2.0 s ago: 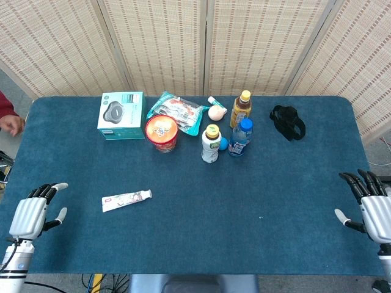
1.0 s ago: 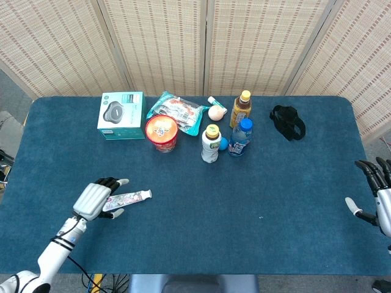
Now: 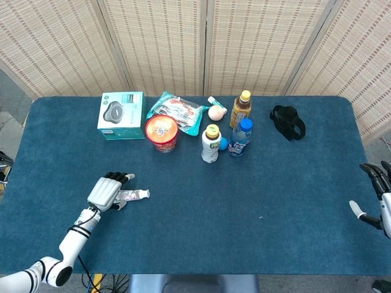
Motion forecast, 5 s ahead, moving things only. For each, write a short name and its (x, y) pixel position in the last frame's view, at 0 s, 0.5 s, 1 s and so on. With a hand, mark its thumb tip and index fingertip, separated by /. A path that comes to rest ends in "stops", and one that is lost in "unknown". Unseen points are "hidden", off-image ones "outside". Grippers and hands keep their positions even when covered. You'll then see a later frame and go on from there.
white toothpaste tube: (125, 196) (123, 192) (123, 192) (123, 192) (123, 191) (126, 187) (134, 183) (142, 183) (145, 182) stops
left robot hand: (125, 201)/(134, 176) (121, 200)/(129, 180) (122, 200)/(127, 185) (123, 196)/(126, 186) (124, 195)/(127, 186) (126, 191)/(129, 182) (133, 186)/(137, 178) (141, 186)/(145, 178) (145, 185)/(148, 177) stops
right robot hand: (351, 201)/(360, 165) (351, 202)/(361, 166) (353, 203)/(363, 167) (353, 204)/(363, 167) (352, 203)/(362, 166) (343, 201)/(350, 165) (313, 192)/(303, 166) (272, 187)/(250, 171) (235, 193)/(221, 175) (213, 208)/(205, 171) (206, 206)/(195, 166)

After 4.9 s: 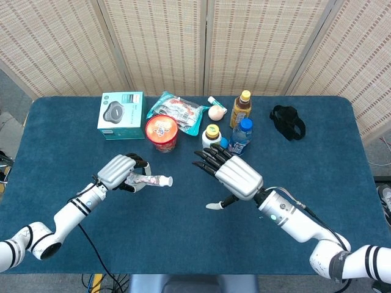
right robot hand: (206, 206)/(193, 163) (202, 206)/(201, 178) (191, 208)/(186, 176) (183, 210)/(176, 176) (179, 210)/(172, 177) (180, 209)/(174, 177) (177, 209)/(170, 176) (176, 208)/(169, 176) (178, 208)/(172, 176) (180, 208)/(174, 176) (182, 209)/(175, 177)

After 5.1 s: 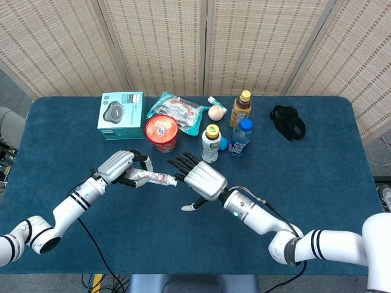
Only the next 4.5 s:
white toothpaste tube: (150, 176) (150, 175) (149, 174) (147, 173) (147, 174) (149, 182) (151, 189) (150, 198) stops
left robot hand: (148, 179)/(151, 172) (147, 177)/(150, 170) (146, 175)/(149, 168) (146, 174)/(148, 167) (145, 176)/(148, 169) (148, 183)/(151, 176) (145, 183)/(154, 176) (125, 176)/(135, 165) (82, 176)/(88, 160) (62, 187)/(67, 172)
right robot hand: (182, 209)/(175, 177) (183, 209)/(177, 178) (184, 210)/(177, 179) (184, 211)/(178, 180) (186, 211)/(179, 179) (196, 202)/(191, 169) (208, 194)/(205, 160) (235, 185)/(232, 149) (296, 180)/(293, 144) (339, 195)/(343, 157)

